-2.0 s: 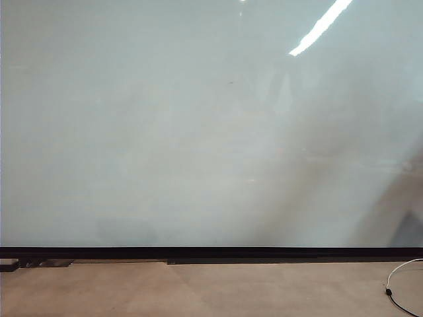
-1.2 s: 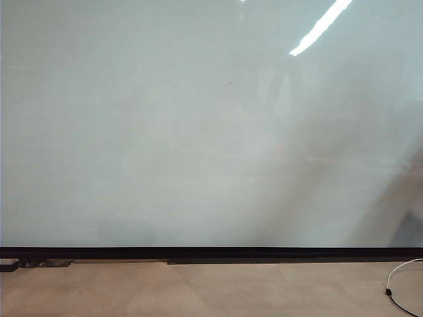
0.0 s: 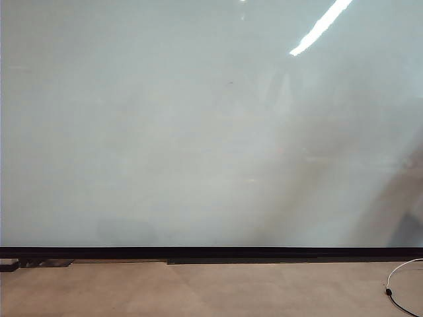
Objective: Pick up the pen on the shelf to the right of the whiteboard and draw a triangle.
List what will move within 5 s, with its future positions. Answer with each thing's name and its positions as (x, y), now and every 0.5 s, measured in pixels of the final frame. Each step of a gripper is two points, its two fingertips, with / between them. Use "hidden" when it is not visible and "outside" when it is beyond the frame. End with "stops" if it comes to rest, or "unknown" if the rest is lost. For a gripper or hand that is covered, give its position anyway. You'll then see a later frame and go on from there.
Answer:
white marker pen: hidden hidden hidden hidden hidden hidden (297, 44) (256, 68) (252, 76) (238, 93) (222, 111)
robot's right gripper: outside outside outside outside outside outside (296, 34)/(299, 34) (267, 58)/(271, 58) (266, 67)/(269, 68) (250, 96)/(254, 97) (236, 115)/(240, 116)

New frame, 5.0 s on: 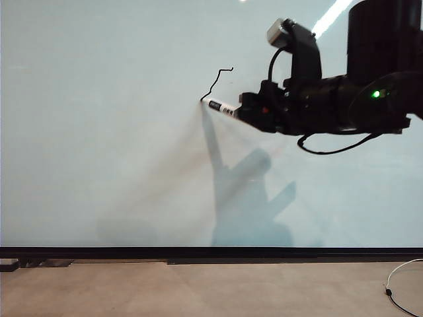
white marker pen: (223, 109) (204, 128) (196, 145) (196, 153) (195, 153) (200, 154) (215, 156) (233, 159) (256, 158) (279, 157) (302, 155)
robot's right gripper: (237, 113)/(241, 114) (218, 135)/(221, 136) (206, 150)/(209, 150) (203, 159)/(207, 159) (204, 156)/(207, 157) (209, 155)/(213, 156) (226, 157)/(230, 158) (246, 161)/(249, 162) (268, 159)/(271, 160) (292, 158)/(295, 158) (316, 156)/(320, 157)

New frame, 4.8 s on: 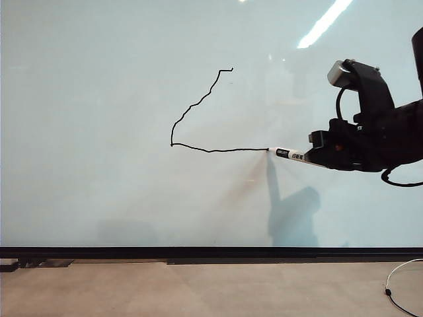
white marker pen: (295, 156) (311, 154) (283, 107) (259, 73) (253, 76) (255, 81) (258, 89) (262, 97) (269, 105) (280, 116) (288, 124)
robot's right gripper: (309, 157)/(312, 157) (325, 155)/(328, 155) (298, 102)/(302, 103) (262, 72)/(265, 73) (262, 76)/(266, 77) (266, 80)/(269, 80) (267, 86)/(270, 87) (273, 99)/(276, 99) (281, 108)/(284, 109) (291, 119)/(294, 119) (301, 128)/(304, 128)

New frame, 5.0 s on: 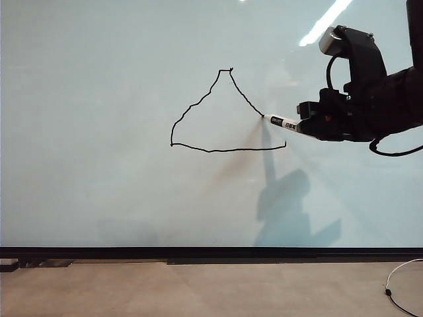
white marker pen: (289, 125) (295, 132) (307, 144) (321, 152) (339, 116) (382, 98) (409, 79) (418, 66) hidden hidden hidden
robot's right gripper: (301, 128)/(305, 128) (307, 137)/(311, 138) (317, 149)/(321, 149) (326, 157)/(330, 157) (346, 116)/(351, 116) (396, 90)/(400, 90) outside outside outside outside outside

